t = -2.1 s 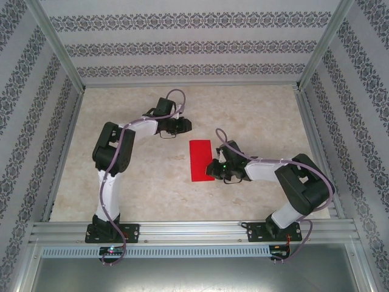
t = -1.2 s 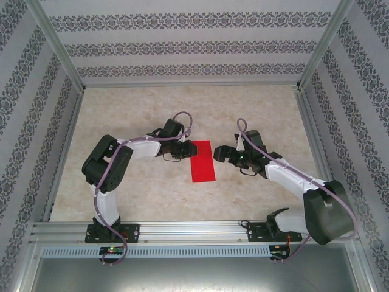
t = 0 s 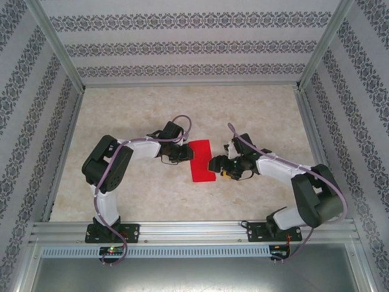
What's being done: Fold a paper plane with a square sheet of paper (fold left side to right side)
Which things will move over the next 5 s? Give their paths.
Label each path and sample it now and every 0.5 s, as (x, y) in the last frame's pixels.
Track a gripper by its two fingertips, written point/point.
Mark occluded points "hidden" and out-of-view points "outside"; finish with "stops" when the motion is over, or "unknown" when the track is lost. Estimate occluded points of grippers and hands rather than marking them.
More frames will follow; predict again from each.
robot's left gripper: (190, 159)/(193, 158) (190, 159)/(193, 158) (190, 159)/(194, 158) (183, 158)/(193, 161) (204, 168)/(216, 179) (207, 170)/(218, 183) (208, 172)/(214, 180) (210, 176)/(210, 176) (205, 172)/(206, 173) (198, 167)/(198, 167) (195, 165)/(196, 165)
robot's right gripper: (209, 169)/(221, 174) (207, 171)/(217, 177) (203, 167)/(210, 173) (202, 156)/(209, 162) (201, 148)/(207, 155) (201, 148)/(207, 155) (201, 149)/(207, 156) (201, 150)/(208, 156) (216, 132)/(224, 140) (219, 162)/(219, 162) (211, 176)/(211, 176)

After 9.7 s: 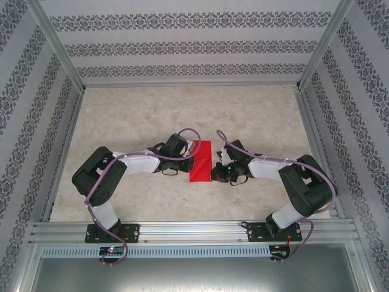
robot's left gripper: (192, 164)/(192, 164) (191, 165)/(192, 165) (191, 165)/(192, 165) (192, 164)/(192, 165) (192, 165)/(192, 165) (192, 164)/(193, 164) (192, 164)/(193, 164) (192, 164)/(193, 164) (192, 158)/(195, 159) (202, 172)/(203, 173) (198, 176)/(200, 176)
robot's right gripper: (211, 179)/(211, 179) (211, 179)/(211, 179) (211, 179)/(211, 179) (212, 178)/(212, 178) (204, 161)/(204, 161) (199, 160)/(199, 160) (201, 164)/(201, 164) stops

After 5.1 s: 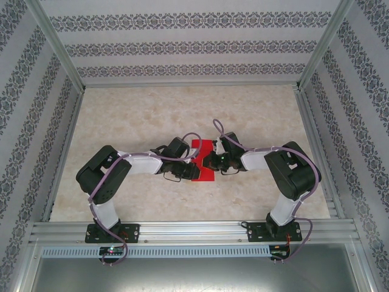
robot's right gripper: (203, 165)/(203, 165) (203, 165)/(203, 165) (203, 166)/(203, 166) (203, 166)/(203, 166) (203, 166)/(203, 166) (204, 166)/(204, 166) (202, 164)/(202, 164) (198, 171)/(198, 171) (201, 169)/(201, 169) (211, 162)/(211, 162) (216, 155)/(216, 155)

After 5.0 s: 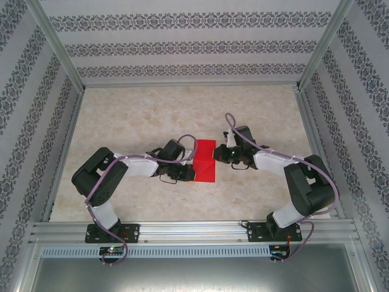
robot's left gripper: (194, 178)/(195, 178) (194, 177)/(195, 178) (202, 171)/(203, 171) (201, 173)/(201, 174) (192, 181)/(193, 181) (182, 174)/(188, 175) (190, 160)/(198, 160) (196, 161)/(198, 161) (194, 159)/(195, 159) (194, 159)/(195, 160) (174, 141)/(184, 140)
robot's right gripper: (213, 156)/(213, 156) (205, 165)/(205, 165) (205, 165)/(205, 165) (205, 165)/(205, 165) (205, 167)/(205, 167) (205, 158)/(210, 160) (222, 149)/(233, 156) (221, 148)/(231, 155) (210, 157)/(219, 161) (202, 163)/(207, 165) (207, 151)/(207, 151)

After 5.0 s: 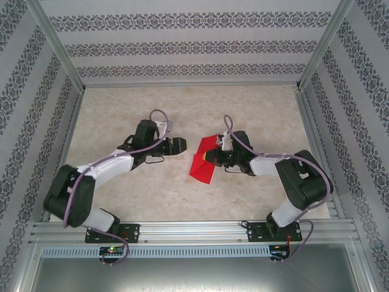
red paper sheet: (205, 159) (211, 117) (200, 116) (200, 117) (193, 127) (185, 148) (183, 162) (186, 165) (190, 164) stops
robot's left gripper: (178, 146)/(188, 145) (176, 130)/(183, 128) (188, 124)/(191, 128) (192, 125)/(193, 126) (187, 129)/(188, 129) (177, 150)/(178, 150) (179, 166)/(180, 166) (191, 169)/(193, 170) (196, 165)/(204, 167) (176, 154)/(188, 152) (174, 166)/(185, 162)
robot's right gripper: (204, 157)/(204, 157) (212, 125)/(212, 125) (202, 125)/(202, 125) (200, 125)/(200, 124) (215, 125)/(222, 121) (238, 132)/(258, 131) (263, 133)/(287, 138) (260, 137)/(283, 141) (252, 139)/(273, 143) (221, 150)/(229, 152) (196, 145)/(201, 145)

